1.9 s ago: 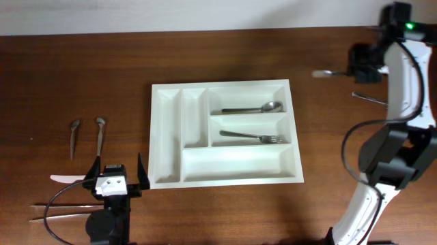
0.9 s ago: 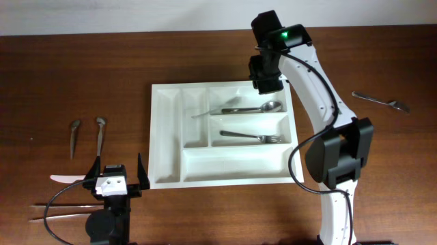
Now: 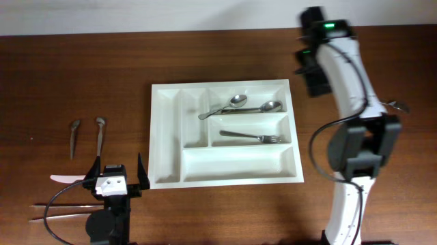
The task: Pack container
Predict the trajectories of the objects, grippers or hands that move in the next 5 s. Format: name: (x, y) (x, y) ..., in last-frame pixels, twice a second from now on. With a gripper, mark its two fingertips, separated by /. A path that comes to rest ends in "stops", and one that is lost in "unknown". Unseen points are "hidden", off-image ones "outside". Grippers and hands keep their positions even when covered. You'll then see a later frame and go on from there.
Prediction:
metal fork: (381, 101) (381, 101) (381, 101) (381, 101) (381, 101) (381, 101) (381, 101) (381, 104) (381, 107) (381, 110) (370, 105)
robot's right gripper: (314, 67)/(323, 95) (390, 71)/(389, 101) (390, 68)/(390, 98) (384, 75)/(384, 103) (385, 80)/(383, 108) (383, 90)/(382, 117) (382, 92)/(381, 118) (379, 96)/(379, 121) (380, 106)/(380, 113) (380, 110)/(380, 110) (386, 104)/(386, 105)

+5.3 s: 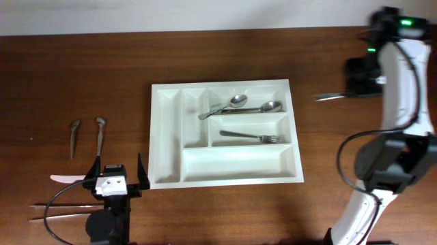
metal fork: (348, 95) (283, 108) (250, 126) (247, 132) (244, 138) stops
robot's right gripper: (342, 95)/(342, 95) (282, 110)/(282, 111) (249, 125)/(250, 127) (247, 108)/(256, 129) (219, 106)/(245, 111) (222, 117)/(238, 108) (213, 110)/(213, 110) (195, 118)/(195, 118) (191, 125)/(191, 125) (191, 127)/(191, 127) (200, 121)/(200, 121)

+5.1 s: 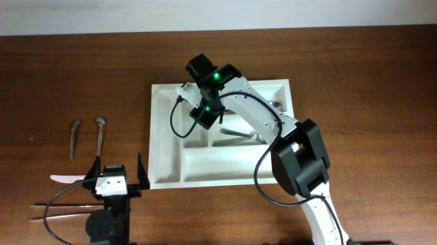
robot's left gripper: (100, 157)/(138, 154) (100, 157)/(138, 154) (100, 157)/(138, 154) (100, 157)/(138, 154) (100, 157)/(138, 154) (100, 157)/(138, 154) (100, 157)/(138, 154) (100, 157)/(138, 154) (98, 157)/(136, 154) (98, 159)/(135, 153) (80, 159)/(124, 153)
robot's right gripper: (201, 121)/(201, 121) (205, 115)/(205, 115) (226, 104)/(226, 104) (222, 100)/(228, 96) (254, 67)/(284, 51) (322, 59)/(362, 55) (372, 97)/(412, 102) (384, 123)/(419, 137) (389, 114)/(423, 129) (381, 128)/(414, 143) (382, 127)/(414, 141)

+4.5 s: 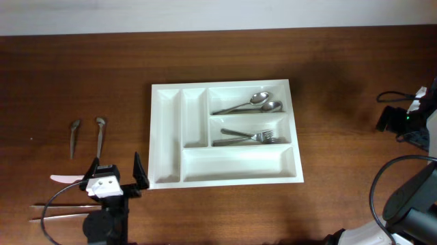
robot's left gripper: (98, 159)/(135, 154) (80, 159)/(124, 153) (61, 185)/(104, 164) (48, 197)/(85, 166) (45, 232)/(64, 188) (50, 223)/(62, 181) (62, 225)/(69, 186) (68, 237)/(71, 200) (71, 234)/(77, 200) (72, 232)/(78, 198) (71, 229)/(76, 196)

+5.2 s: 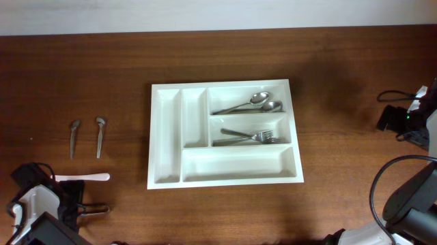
metal tongs: (70, 211) (70, 211) (70, 211) (71, 210) (71, 207) (91, 166) (130, 103) (180, 116) (179, 120) (219, 140) (242, 160)
robot's left gripper: (73, 229)/(79, 196) (73, 228)/(78, 195) (70, 227)/(75, 194) (71, 223)/(74, 202) (74, 212)/(74, 212) (54, 158)/(55, 156) (139, 107)/(141, 106) (178, 120)/(181, 120) (176, 122)/(178, 123) (221, 139)/(223, 141) (236, 157)/(237, 159)

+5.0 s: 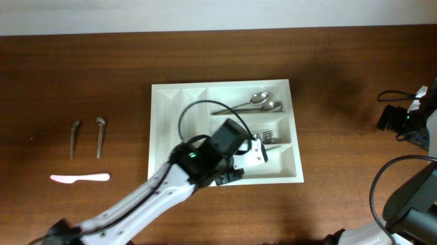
robot's left gripper: (236, 157)/(237, 159) (236, 159)/(237, 163) (237, 161)/(237, 166) (236, 158)/(237, 174) (239, 133)/(242, 165) (214, 72)/(245, 99) (110, 111)/(149, 101) (81, 165)/(95, 130) (87, 190)/(93, 156) (79, 195)/(86, 163) (86, 200)/(91, 168)

